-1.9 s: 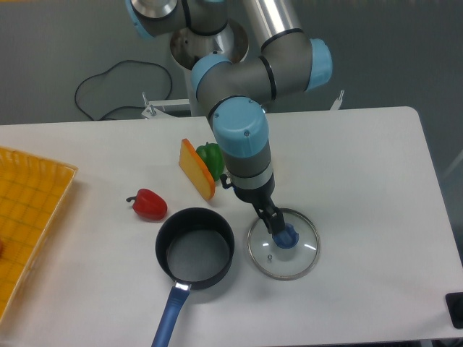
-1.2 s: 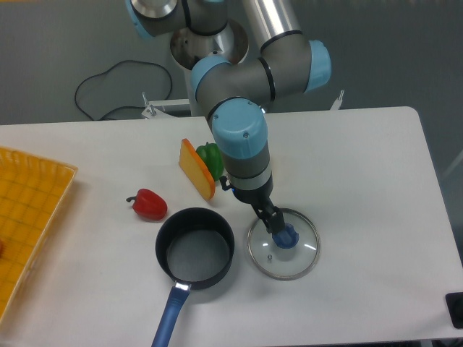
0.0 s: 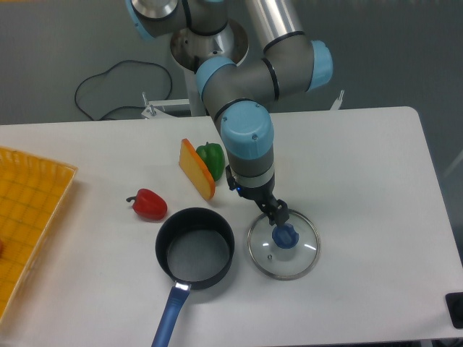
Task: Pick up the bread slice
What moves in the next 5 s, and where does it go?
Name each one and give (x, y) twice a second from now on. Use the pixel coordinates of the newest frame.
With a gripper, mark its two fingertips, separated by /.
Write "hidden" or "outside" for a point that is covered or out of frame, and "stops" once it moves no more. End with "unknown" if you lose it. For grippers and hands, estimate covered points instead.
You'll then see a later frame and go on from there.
gripper: (273, 221)/(244, 195) (274, 213)/(246, 187) (269, 194)/(237, 172) (252, 189)/(212, 180) (211, 188)/(172, 182) (206, 168)/(167, 168) (210, 172)/(169, 173) (204, 177)/(164, 177) (206, 176)/(166, 176) (207, 172)/(169, 172) (221, 168)/(183, 169)

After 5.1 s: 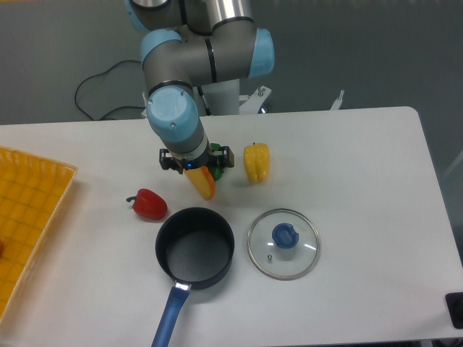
bread slice: (198, 170) (198, 170) (198, 170) (198, 170) (197, 170) (196, 170) (195, 169) (194, 174) (193, 180) (192, 190) (188, 217)
gripper: (222, 168)/(184, 170) (223, 171)/(186, 172) (222, 171)/(186, 174) (221, 170)/(186, 173) (212, 171)/(191, 172) (203, 172)/(196, 172) (199, 172)/(197, 172) (191, 170)/(189, 170) (190, 165)/(189, 165) (197, 175)/(196, 175) (191, 204)/(190, 204)

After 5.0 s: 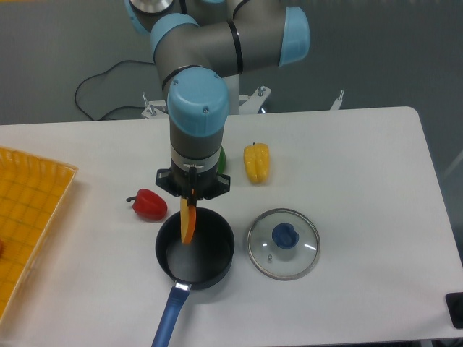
bread slice: (188, 217) (197, 231) (194, 236) (191, 242) (187, 248) (188, 250) (179, 241) (149, 232) (153, 239) (157, 246) (162, 253)
gripper: (191, 204)/(190, 204) (202, 214)/(200, 214) (200, 225)/(198, 225) (195, 228)/(191, 228) (192, 234)/(189, 235) (192, 238)/(188, 238) (185, 227)/(183, 227) (152, 217)/(150, 217) (149, 223)/(147, 223) (158, 232)/(157, 232) (167, 237)/(165, 237)

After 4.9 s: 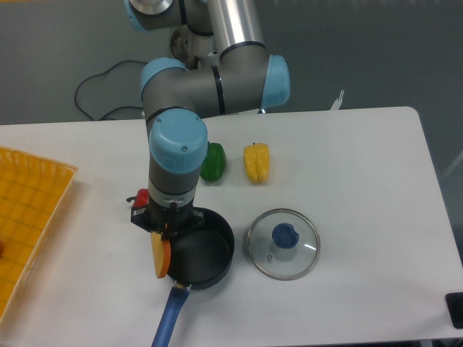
bread slice: (161, 252) (166, 256) (170, 260) (189, 258) (199, 256) (204, 255) (208, 253) (203, 251) (191, 249) (194, 248) (198, 248)
gripper: (167, 238)/(164, 238) (174, 242)/(172, 242) (182, 247)/(180, 247) (201, 245)/(199, 245) (208, 244)/(204, 244) (208, 245)/(204, 245) (219, 242)/(214, 241) (205, 238)/(200, 238) (193, 238)/(182, 237) (219, 236)/(177, 234) (230, 233)/(188, 228)

